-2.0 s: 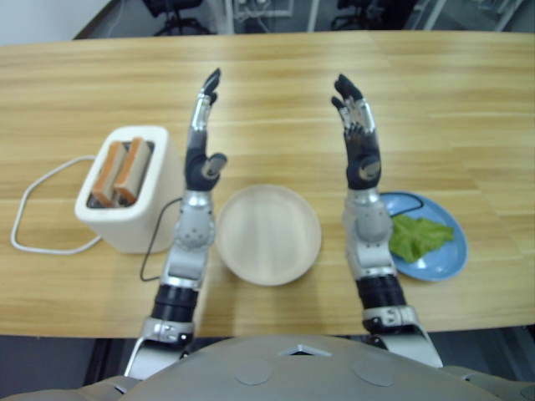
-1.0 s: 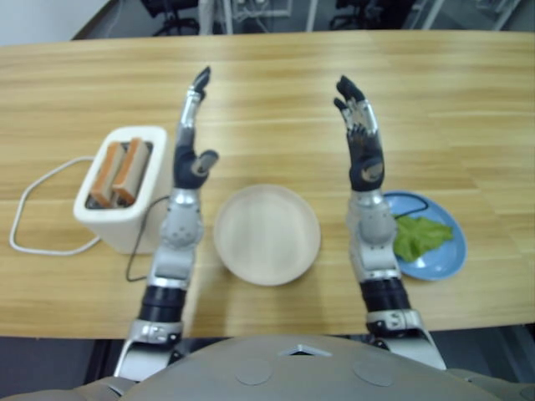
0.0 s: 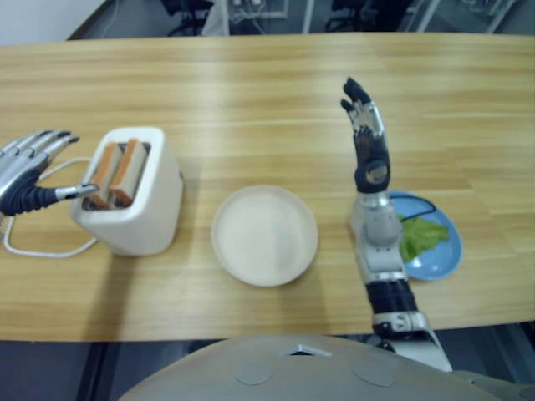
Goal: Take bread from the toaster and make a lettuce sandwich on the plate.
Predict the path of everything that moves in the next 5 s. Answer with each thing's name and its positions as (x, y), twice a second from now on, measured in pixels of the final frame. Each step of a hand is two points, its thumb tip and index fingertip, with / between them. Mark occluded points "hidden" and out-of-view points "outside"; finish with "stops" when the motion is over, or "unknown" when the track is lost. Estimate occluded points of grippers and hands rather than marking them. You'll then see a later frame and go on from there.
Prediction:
bread slice: (113, 178) (113, 178) (111, 180) (110, 165) (97, 147) (93, 118) (177, 113) (256, 165) (263, 203) (270, 241) (270, 241)
left robot hand: (98, 188)/(79, 139) (115, 207)/(94, 161) (114, 203)/(97, 165) (103, 177)/(94, 145) (84, 147)/(68, 127) (74, 114)/(55, 97) (151, 115)/(136, 93) (233, 161)/(223, 138) (243, 189)/(236, 162) (252, 216)/(249, 187) (203, 173)/(184, 84)
right robot hand: (377, 172)/(349, 79) (384, 175)/(358, 80) (385, 178)/(359, 81) (389, 177)/(364, 81) (389, 177)/(365, 82) (388, 176)/(365, 81) (393, 172)/(376, 79) (408, 168)/(396, 73) (415, 167)/(406, 69) (423, 166)/(416, 65) (422, 179)/(431, 99)

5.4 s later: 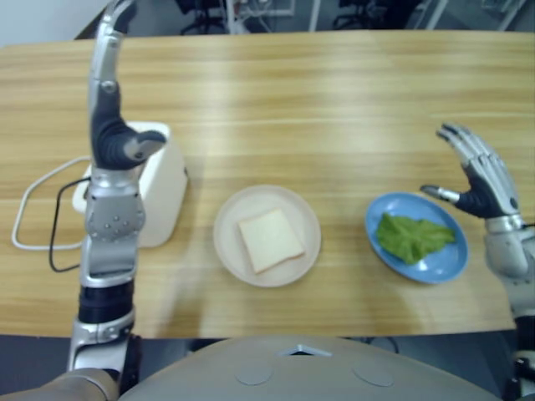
green lettuce leaf: (414, 236) (414, 236) (413, 236) (410, 236) (401, 229) (393, 227) (384, 206) (355, 183) (276, 213) (263, 231) (269, 235)
blue plate: (415, 236) (415, 236) (415, 236) (415, 236) (406, 228) (410, 230) stops
left robot hand: (163, 138)/(131, 1) (122, 150)/(84, 0) (98, 157)/(58, 0) (99, 157)/(65, 0) (95, 158)/(66, 0) (94, 155)/(67, 0) (106, 143)/(79, 0) (121, 132)/(96, 0) (130, 128)/(106, 0) (141, 128)/(116, 0) (150, 119)/(119, 0)
right robot hand: (421, 189)/(442, 125) (428, 227)/(434, 174) (427, 254)/(423, 207) (415, 261)/(406, 215) (406, 250)/(396, 215) (404, 235)/(395, 214) (395, 207)/(382, 187) (366, 181)/(349, 158) (287, 210)/(265, 188) (275, 227)/(252, 203) (276, 246)/(257, 200)

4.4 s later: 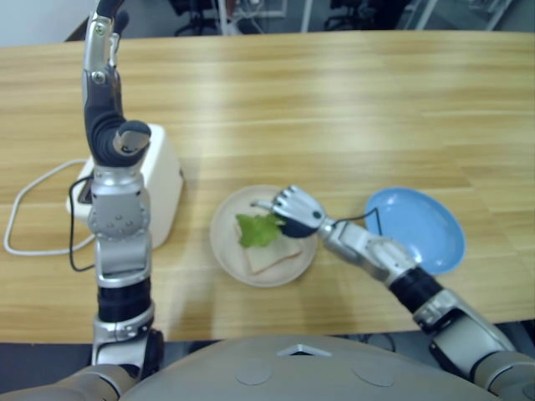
bread slice: hidden hidden hidden (131, 171) (131, 171) (131, 171) (135, 167) (139, 160) (128, 134) (129, 97) (222, 141)
green lettuce leaf: (262, 230) (268, 234) (272, 245) stops
white toaster: (129, 186) (129, 186) (129, 186) (129, 186) (129, 186) (129, 186) (132, 186) (137, 183) stops
left robot hand: (140, 129)/(115, 0) (148, 121)/(118, 0) (136, 128)/(117, 0) (135, 123)/(119, 0) (93, 142)/(75, 67) (129, 180)/(107, 144) (135, 181)/(117, 148) (136, 174)/(124, 148) (119, 141)/(106, 117) (116, 105)/(98, 76) (210, 157)/(209, 125)
right robot hand: (275, 223)/(251, 204) (276, 242)/(256, 200) (280, 246)/(263, 195) (295, 226)/(283, 170) (349, 186)/(358, 118) (423, 170)/(473, 47) (431, 176)/(485, 43) (425, 181)/(481, 46) (415, 184)/(469, 51) (412, 181)/(465, 53) (393, 178)/(425, 64)

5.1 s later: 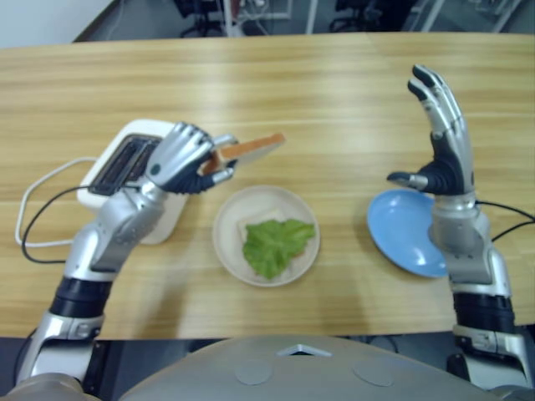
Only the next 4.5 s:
bread slice: (245, 154) (262, 181) (279, 207) (281, 219) (280, 222) (276, 227) (272, 233) (270, 236) (273, 234) (275, 231)
left robot hand: (232, 171)/(236, 139) (252, 198)/(257, 170) (267, 224)/(274, 198) (268, 237)/(278, 212) (267, 241)/(278, 216) (264, 250)/(279, 225) (239, 245)/(256, 187) (223, 250)/(241, 184) (224, 269)/(237, 231) (224, 285)/(233, 269)
right robot hand: (388, 177)/(415, 67) (342, 194)/(334, 128) (321, 217)/(304, 169) (316, 232)/(291, 177) (313, 261)/(285, 211) (312, 269)/(284, 227) (309, 274)/(281, 233) (308, 281)/(283, 246) (309, 291)/(291, 267) (311, 298)/(298, 284)

